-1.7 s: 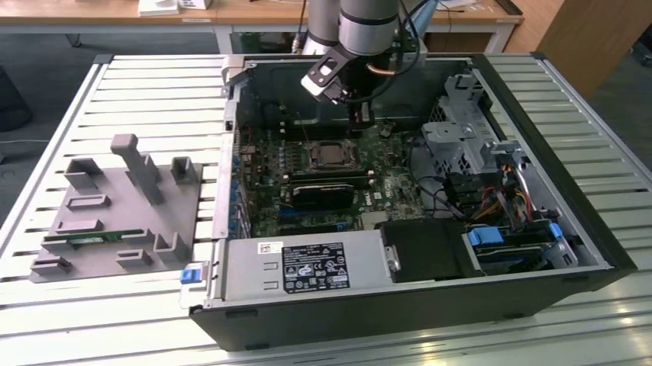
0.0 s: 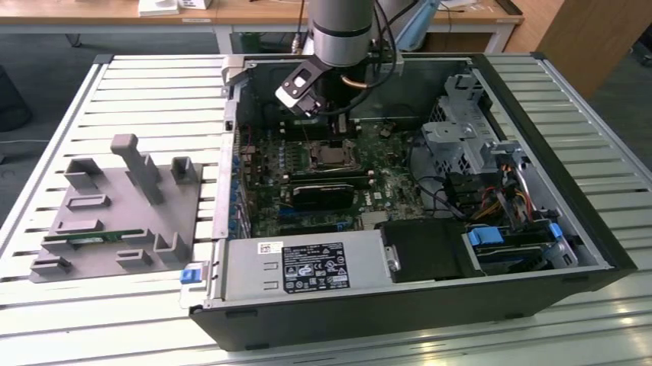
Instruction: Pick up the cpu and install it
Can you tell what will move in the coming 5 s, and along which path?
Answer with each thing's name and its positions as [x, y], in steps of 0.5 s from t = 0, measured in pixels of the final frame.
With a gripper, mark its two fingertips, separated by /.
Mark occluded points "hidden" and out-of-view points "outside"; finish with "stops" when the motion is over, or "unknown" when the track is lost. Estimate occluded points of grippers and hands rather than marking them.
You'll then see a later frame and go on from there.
gripper: [336, 151]/[336, 150] [331, 152]/[331, 152] [327, 153]/[327, 153] [324, 155]/[324, 155] [322, 157]/[322, 156] [321, 159]/[321, 158] [321, 160]/[321, 160] [323, 161]/[323, 160] [327, 160]/[327, 160] stops

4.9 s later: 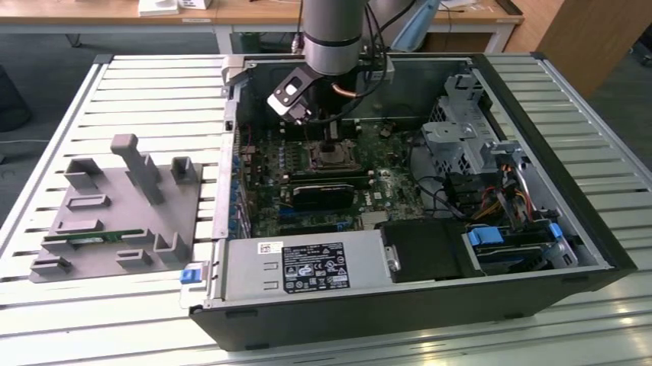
gripper: [328, 155]/[328, 155] [332, 155]/[332, 155] [335, 155]/[335, 155] [336, 155]/[336, 155] [336, 153]/[336, 152] [337, 147]/[337, 147] [337, 140]/[337, 140] [338, 132]/[338, 131] stops

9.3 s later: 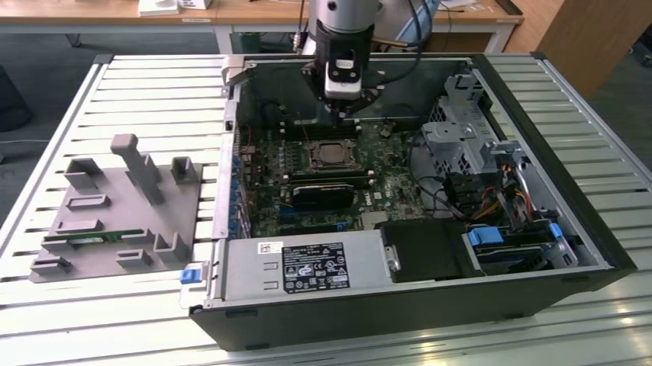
gripper: [336, 129]/[336, 129] [336, 129]/[336, 129] [336, 129]/[336, 129] [336, 129]/[335, 129] [335, 130]/[335, 129] [335, 130]/[335, 130] [335, 130]/[334, 130] [335, 130]/[334, 130] [332, 130]/[332, 130] [324, 131]/[323, 131] [319, 131]/[318, 131]

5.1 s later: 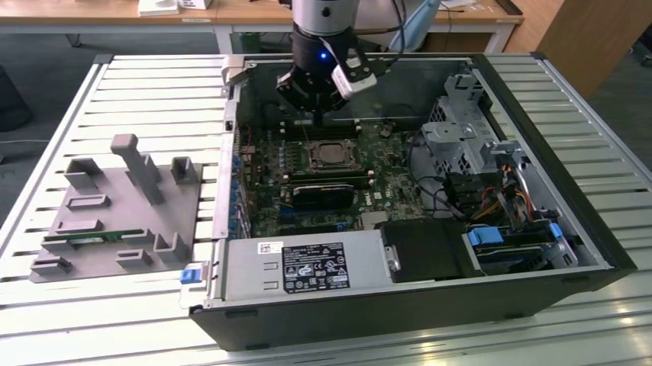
gripper: [318, 131]/[317, 131] [315, 132]/[315, 132] [314, 132]/[314, 132] [312, 132]/[312, 132] [309, 133]/[309, 133] [304, 133]/[304, 133] [299, 134]/[299, 134] [296, 131]/[296, 131] stops

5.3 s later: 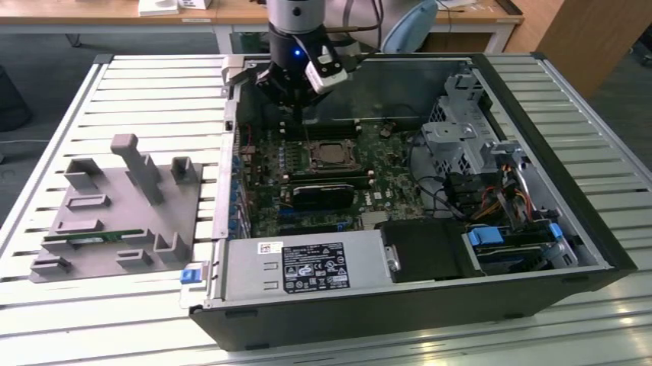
hooked metal CPU socket lever: [306, 131] [306, 131] [307, 131] [308, 130] [309, 130] [310, 130] [318, 132] [325, 134] stops
gripper: [298, 126]/[298, 126] [299, 126]/[299, 126] [301, 126]/[300, 126] [302, 126]/[302, 126] [303, 126]/[303, 126] [305, 126]/[305, 126] [308, 126]/[307, 126] [311, 126]/[311, 126] [314, 126]/[313, 126] stops

